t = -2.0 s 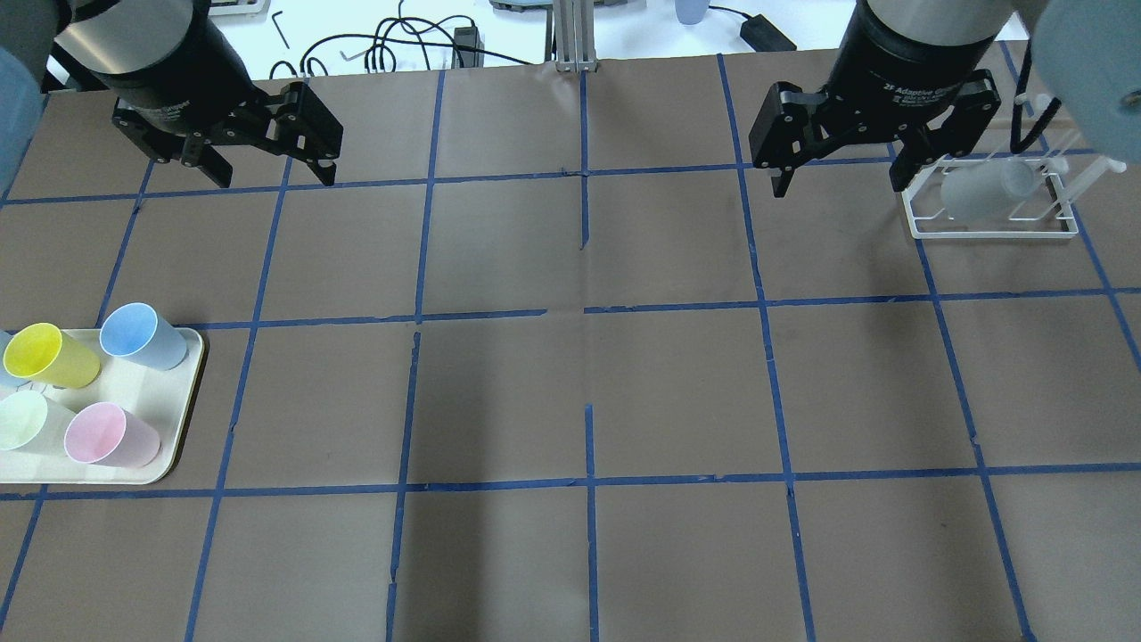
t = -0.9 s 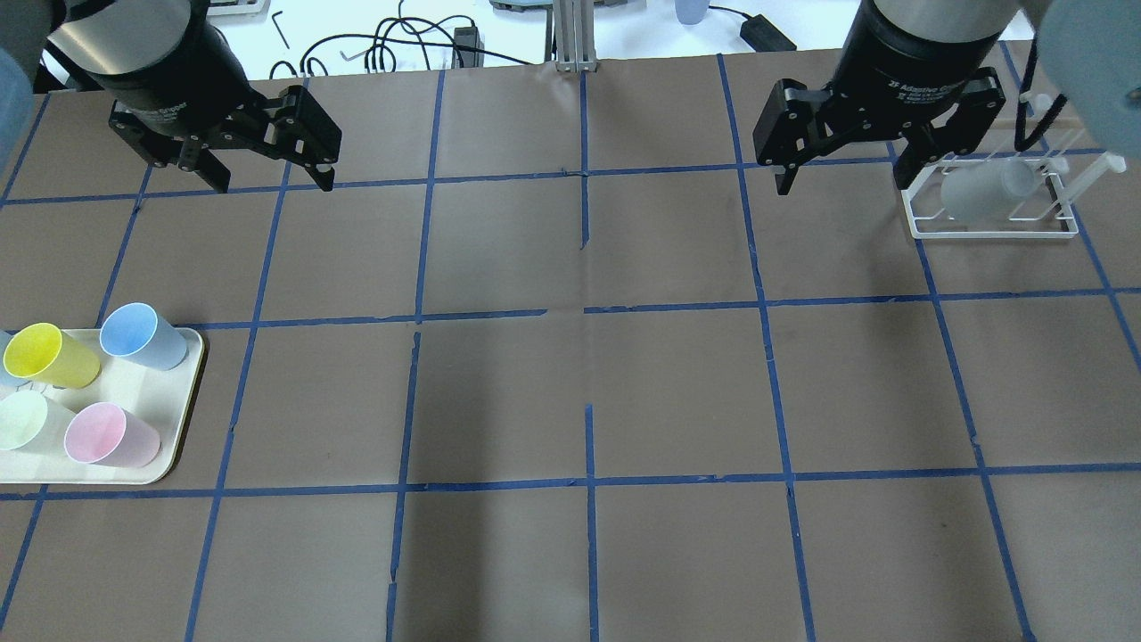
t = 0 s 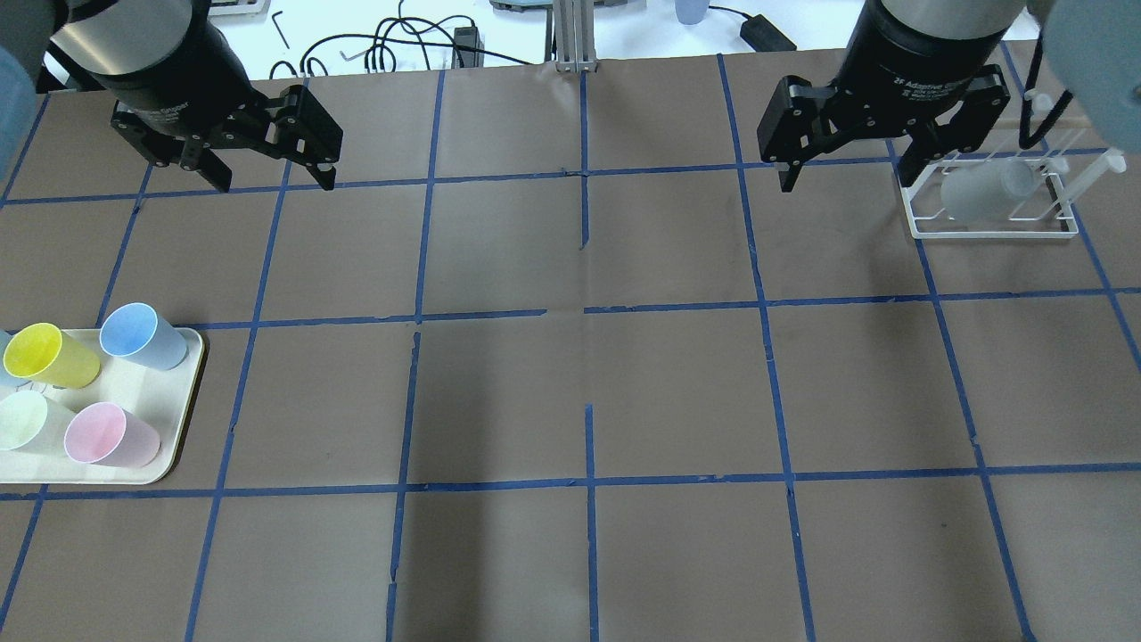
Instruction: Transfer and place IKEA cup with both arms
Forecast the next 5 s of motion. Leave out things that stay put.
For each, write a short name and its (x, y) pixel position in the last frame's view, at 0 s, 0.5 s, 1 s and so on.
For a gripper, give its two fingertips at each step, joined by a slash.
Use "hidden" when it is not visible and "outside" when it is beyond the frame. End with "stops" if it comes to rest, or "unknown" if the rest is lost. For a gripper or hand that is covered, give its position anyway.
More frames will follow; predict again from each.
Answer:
robot's right gripper: (790, 182)/(898, 178) (850, 163)/(960, 165) (976, 145)/(1087, 144) (1082, 138)/outside (1083, 141)/outside (1030, 157)/(1098, 149) (1003, 175)/(1067, 167) (990, 182)/(1051, 174) (982, 188)/(1042, 181) (982, 189)/(1037, 182) (983, 189)/(1026, 184)

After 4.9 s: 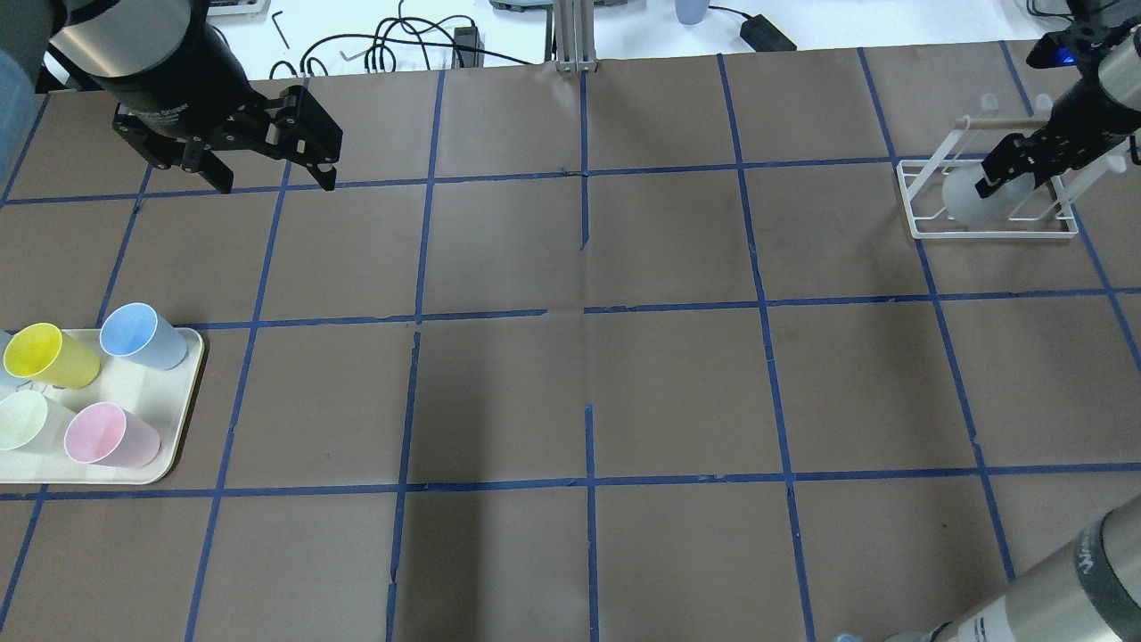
white plastic cup: (989, 191) (994, 188) (1011, 181) (1057, 175) (1112, 176) (1128, 194) (1045, 212) (932, 188) (872, 117) (820, 70) (787, 81)
robot's left gripper: (233, 186)/(328, 183) (233, 187)/(328, 184) (232, 184)/(327, 180) (231, 182)/(326, 179) (243, 185)/(337, 179) (273, 195)/(361, 183) (306, 192)/(376, 154) (393, 147)/(420, 67) (495, 155)/(496, 69) (596, 175)/(592, 97) (644, 174)/(636, 104)
robot's right gripper: (983, 189)/(1027, 183) (986, 186)/(1029, 180) (1001, 179)/(1045, 173) (1048, 175)/(1099, 167) (1131, 167)/outside outside (1061, 206)/(1113, 217) (947, 161)/(976, 208) (901, 65)/(911, 150) (851, 18)/(854, 115) (810, 26)/(816, 126)

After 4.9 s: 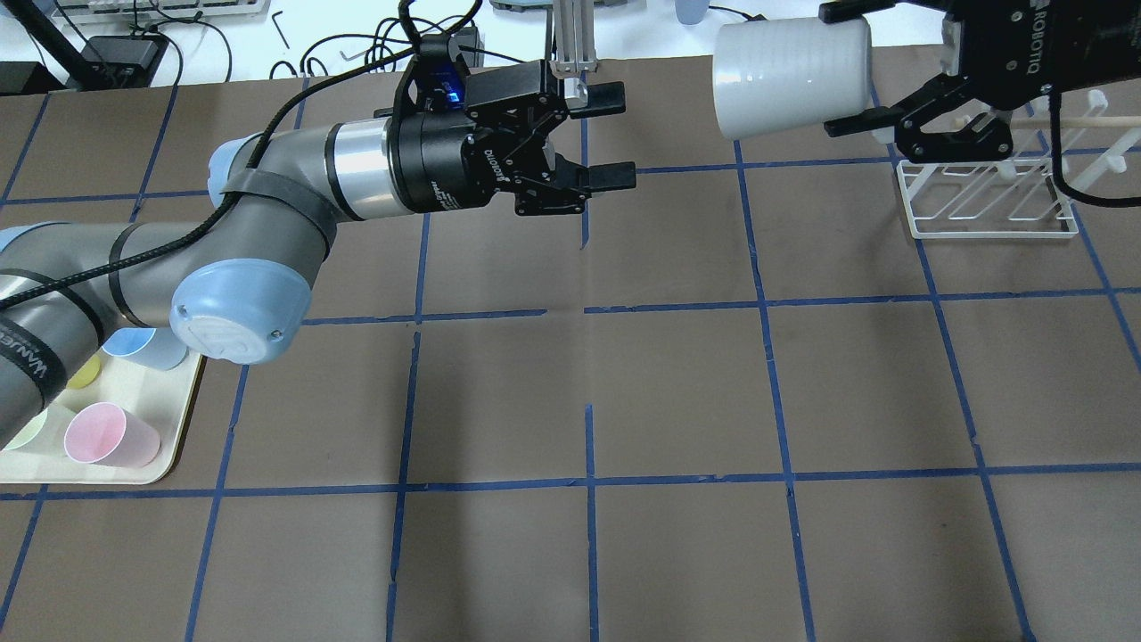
white plastic cup: (792, 77) (764, 101) (728, 119) (721, 123) stops
robot's left gripper: (638, 173)/(630, 102) (679, 172)/(667, 106) (688, 161)/(675, 97) (700, 172)/(688, 109) (700, 208)/(687, 155) (703, 199)/(687, 149) (713, 181)/(700, 141) (724, 175)/(715, 142) (726, 158)/(725, 153) stops
robot's right gripper: (818, 21)/(823, 122) (786, 48)/(797, 146) (753, 65)/(769, 161) (743, 68)/(761, 164) (743, 67)/(760, 163) (743, 67)/(760, 163) (743, 69)/(760, 164) (743, 69)/(760, 164) (743, 67)/(760, 163) (753, 41)/(776, 178) (754, 41)/(778, 178)

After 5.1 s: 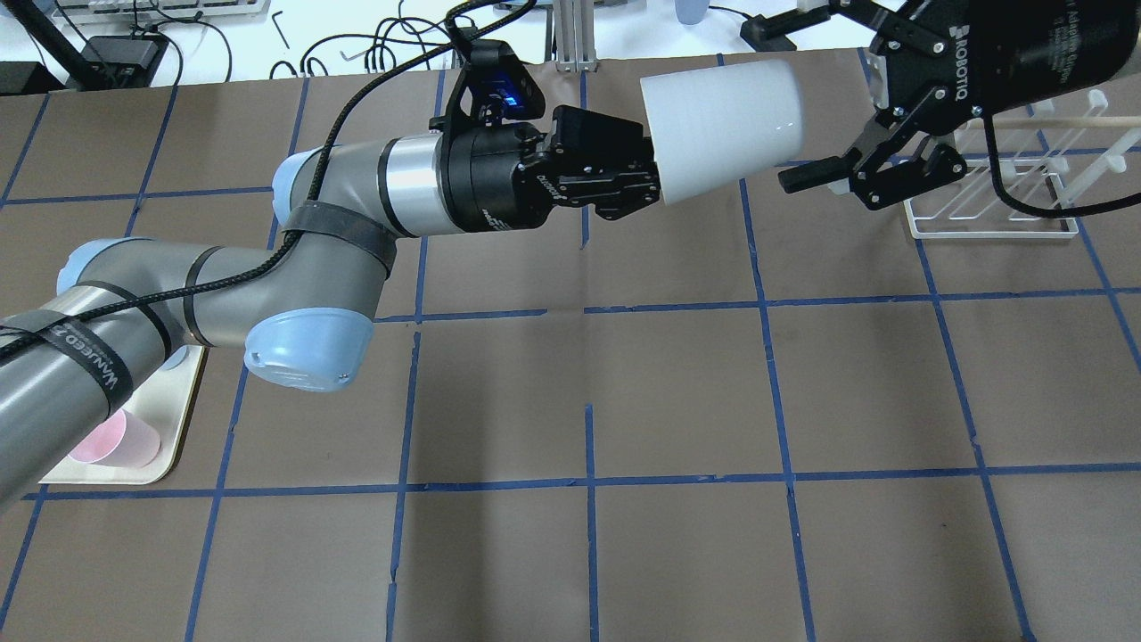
white plastic cup: (720, 128) (664, 133) (590, 145) (461, 184) (281, 233) (169, 264) hidden hidden hidden hidden hidden
robot's left gripper: (721, 159)/(720, 156) (680, 166)/(680, 163) (576, 171)/(577, 169) (440, 201)/(443, 200) (260, 245)/(263, 245) (58, 286)/(61, 287) outside outside outside outside outside
robot's right gripper: (754, 41)/(778, 178) (760, 47)/(787, 176) (785, 102)/(830, 197) (841, 153)/(917, 206) (832, 148)/(930, 169) (789, 145)/(891, 152) (793, 153)/(896, 156) (810, 156)/(916, 152) stops

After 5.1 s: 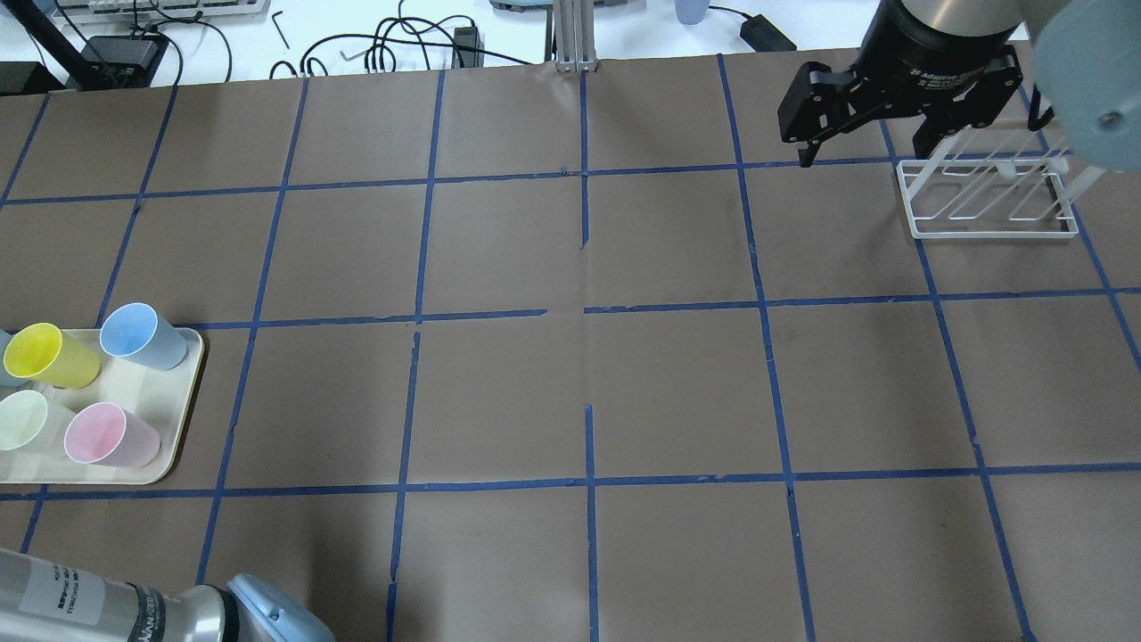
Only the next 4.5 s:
robot's left gripper: outside outside outside outside outside outside outside (138, 169)/(229, 172) (224, 228)/(319, 232) (223, 210)/(318, 212)

